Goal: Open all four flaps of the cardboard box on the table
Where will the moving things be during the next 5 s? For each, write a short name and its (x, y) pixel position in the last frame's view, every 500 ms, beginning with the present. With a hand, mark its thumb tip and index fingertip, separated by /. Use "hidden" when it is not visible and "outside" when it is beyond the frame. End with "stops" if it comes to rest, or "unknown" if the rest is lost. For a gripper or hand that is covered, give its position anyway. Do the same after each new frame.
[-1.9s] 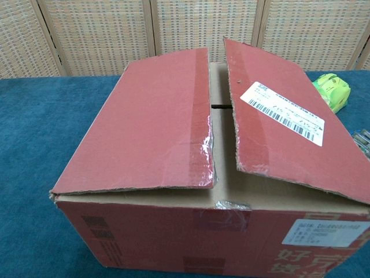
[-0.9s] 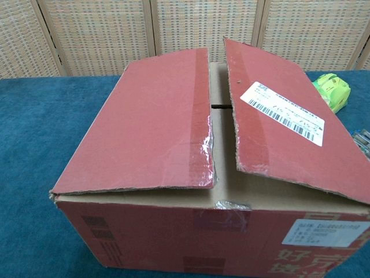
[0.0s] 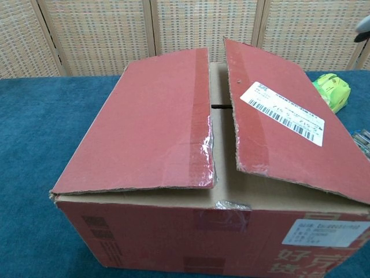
right robot hand: (369, 32)/(357, 30) (365, 33)/(272, 43) (303, 36)/(216, 51) (271, 42)/(193, 62) (262, 55)/(192, 75) (279, 40)/(205, 60) (326, 6)/(247, 24) (369, 0)/(298, 0) outside outside outside

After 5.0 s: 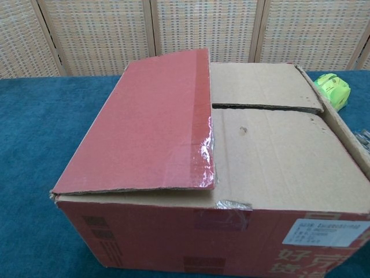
left robot hand: outside outside (41, 77)/(87, 46) (126, 69)/(175, 44) (193, 90)/(236, 70) (242, 93)/(259, 91) (248, 59)/(262, 103) (225, 68)/(242, 111) (206, 41)/(218, 89) (172, 14)/(183, 41) (113, 0)/(124, 8)

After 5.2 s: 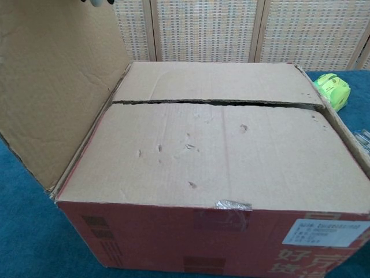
left robot hand: (84, 0)/(96, 4) (3, 0)/(18, 9) (0, 20)/(50, 20) (65, 48)/(106, 20) (101, 78)/(135, 31) (117, 98)/(147, 51) (135, 109)/(160, 63) (141, 88)/(164, 44) (140, 40)/(164, 15) (146, 1)/(168, 0) (154, 0)/(173, 0)

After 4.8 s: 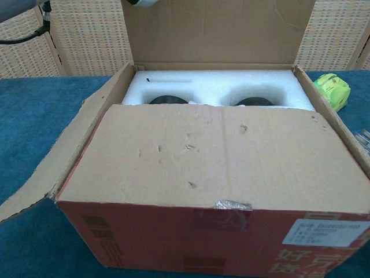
left robot hand: (154, 0)/(173, 0) outside (167, 1)/(186, 0) (166, 1)/(181, 1) (138, 7)/(151, 15) (131, 41)/(140, 60) (129, 69)/(136, 96) (133, 89)/(140, 111) (138, 76)/(143, 100) (139, 36)/(147, 72) (136, 0)/(162, 55)

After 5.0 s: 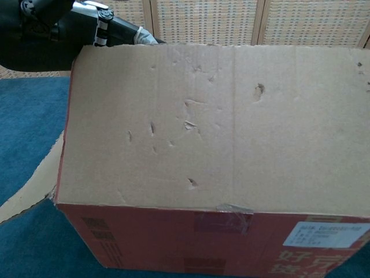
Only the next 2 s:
left robot hand: (136, 0)/(162, 55) (136, 0)/(171, 35) (142, 0)/(188, 13) (104, 0)/(166, 72) (75, 0)/(142, 58)

